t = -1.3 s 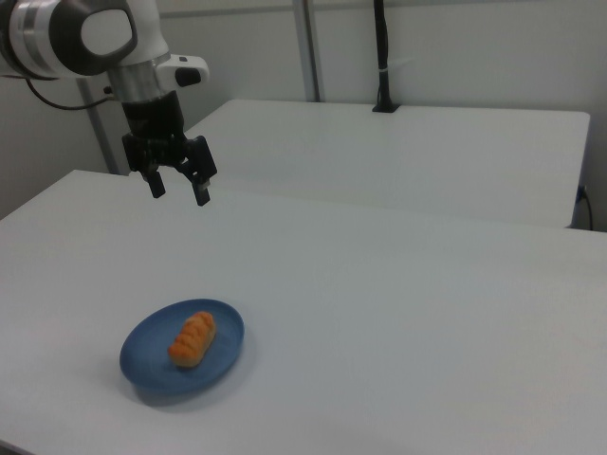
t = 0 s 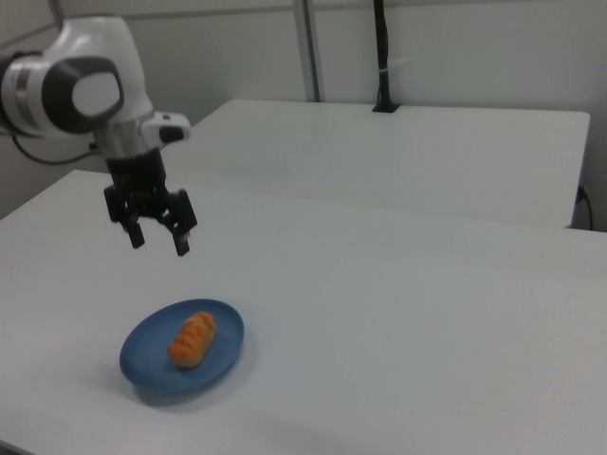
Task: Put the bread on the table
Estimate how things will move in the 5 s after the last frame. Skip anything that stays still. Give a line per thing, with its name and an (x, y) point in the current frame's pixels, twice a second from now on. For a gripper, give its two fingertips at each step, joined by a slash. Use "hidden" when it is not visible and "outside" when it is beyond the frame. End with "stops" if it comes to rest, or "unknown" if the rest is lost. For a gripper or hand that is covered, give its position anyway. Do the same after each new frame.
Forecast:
golden bread roll: (193, 339) (193, 339) (193, 339) (191, 339) (187, 333) (178, 310) (170, 288) (154, 256) (121, 230) (47, 236) hidden
gripper: (183, 253)/(143, 247) (195, 307)/(156, 298) (205, 327)/(166, 319) (207, 339)/(173, 331) (202, 343)/(182, 338) (196, 342)/(184, 339) (181, 305)/(170, 303) (171, 236)/(159, 234) (136, 231)/(124, 229) (50, 240)/(40, 238) outside

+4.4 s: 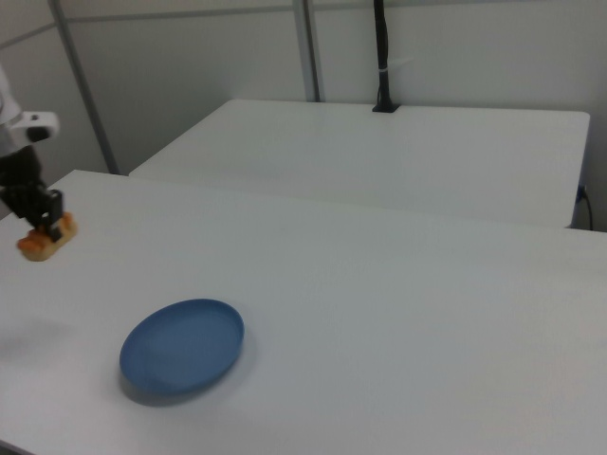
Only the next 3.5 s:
golden bread roll: (47, 236) hidden hidden (0, 312) stops
gripper: (59, 238)/(49, 236) outside outside outside outside outside (21, 256)/outside (116, 216)/(79, 212)

